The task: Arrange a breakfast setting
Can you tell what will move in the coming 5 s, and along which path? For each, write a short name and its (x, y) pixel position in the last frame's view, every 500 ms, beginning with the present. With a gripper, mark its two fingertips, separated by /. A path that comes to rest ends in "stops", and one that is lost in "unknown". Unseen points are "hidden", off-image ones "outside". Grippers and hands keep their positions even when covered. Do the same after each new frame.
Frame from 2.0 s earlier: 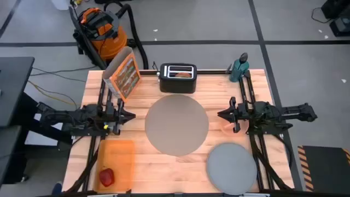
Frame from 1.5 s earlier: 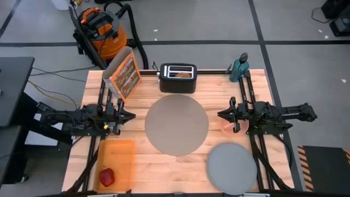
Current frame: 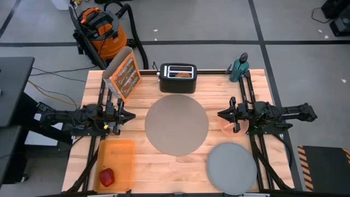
pink bowl: (234, 124) (234, 124) (234, 124) (234, 124) (234, 124) (234, 124) (231, 120) (226, 114) (208, 112) (180, 114) (181, 115)
robot's right gripper: (217, 114)/(217, 113) (217, 114)/(217, 113) (217, 114)/(217, 113) (218, 107)/(218, 106) (211, 113)/(211, 113) (213, 124)/(218, 122) (217, 125)/(222, 123) (219, 122)/(219, 122) (197, 124)/(197, 124) (187, 130)/(186, 130) (187, 129)/(186, 127)

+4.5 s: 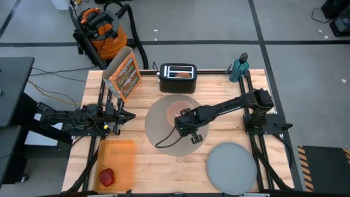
gray plate: (231, 169) (231, 169) (231, 169) (231, 169) (231, 169) (231, 169) (231, 168) (223, 167) (204, 167) (185, 168) (173, 163)
robot's right gripper: (187, 130)/(186, 130) (187, 129)/(186, 127) (189, 131)/(191, 127) (204, 165)/(208, 163) (200, 166)/(205, 165) (207, 173)/(211, 172) (207, 175)/(210, 174) (207, 172)/(207, 172) (203, 191)/(203, 190) (207, 192)/(207, 191) (184, 174)/(184, 173)

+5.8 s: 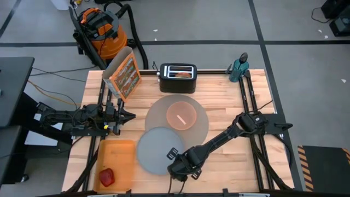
bagel half: (183, 76) (183, 76) hidden (183, 76) (183, 76) (183, 76) (183, 76) (182, 74) (176, 75) (171, 120) (167, 150)
robot's right gripper: (181, 168)/(179, 166) (170, 148)/(168, 144) (170, 90)/(171, 85) (182, 70)/(184, 66) (181, 77)/(182, 73) (182, 76)/(183, 72) (182, 78)/(183, 74) (182, 75)/(183, 73) (178, 65)/(178, 63) (173, 115)/(174, 114) (175, 146)/(176, 145)

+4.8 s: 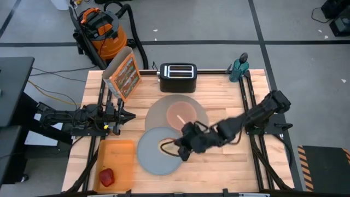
bagel half: (168, 147) (166, 155) (164, 150) stops
robot's left gripper: (136, 115)/(136, 117) (136, 115)/(136, 117) (136, 115)/(136, 117) (136, 115)/(136, 117) (136, 115)/(136, 117) (134, 114)/(133, 115) (134, 114)/(134, 114) (136, 165)/(136, 165) (125, 195)/(125, 195) (116, 193)/(117, 193) (105, 177)/(117, 180)
robot's right gripper: (174, 142)/(175, 141) (170, 152)/(171, 152) (168, 147)/(169, 147) (166, 147)/(168, 146) (165, 150)/(169, 146) (177, 134)/(180, 128) (181, 116)/(184, 109) (182, 122)/(185, 115) (184, 126)/(186, 118) (188, 130)/(188, 120) (190, 133)/(190, 121)

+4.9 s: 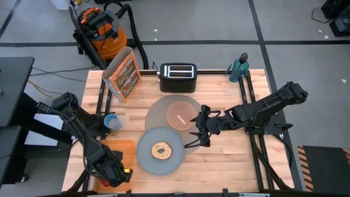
robot's left gripper: (109, 179)/(119, 181) (101, 175)/(114, 179) (104, 173)/(117, 177) (110, 177)/(122, 180) (100, 175)/(113, 178) (101, 176)/(114, 179) (101, 175)/(113, 178) (102, 176)/(114, 179) (101, 178)/(113, 182) (103, 177)/(113, 181) (107, 173)/(119, 177)

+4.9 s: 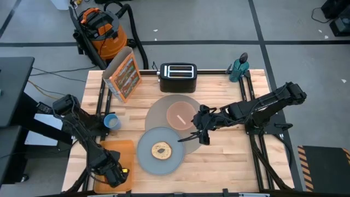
red apple: hidden (113, 176) (113, 176) (112, 178) (111, 180) (113, 180) (122, 171) (140, 153) (158, 123) hidden hidden
robot's left gripper: (104, 175)/(116, 179) (122, 159)/(130, 166) (119, 165)/(125, 172) (119, 170)/(123, 175) (119, 173)/(120, 174) (118, 172)/(119, 173) (128, 164)/(129, 165) (143, 148)/(143, 148) (160, 118)/(160, 118) (171, 102)/(171, 102) (162, 96)/(163, 96)
robot's right gripper: (191, 134)/(191, 122) (196, 136)/(196, 125) (199, 138)/(199, 128) (199, 138)/(199, 128) (199, 138)/(199, 128) (197, 136)/(196, 125) (192, 129)/(190, 117) (199, 125)/(197, 113) (219, 117)/(216, 105) (220, 112)/(219, 101) (213, 107)/(215, 97)

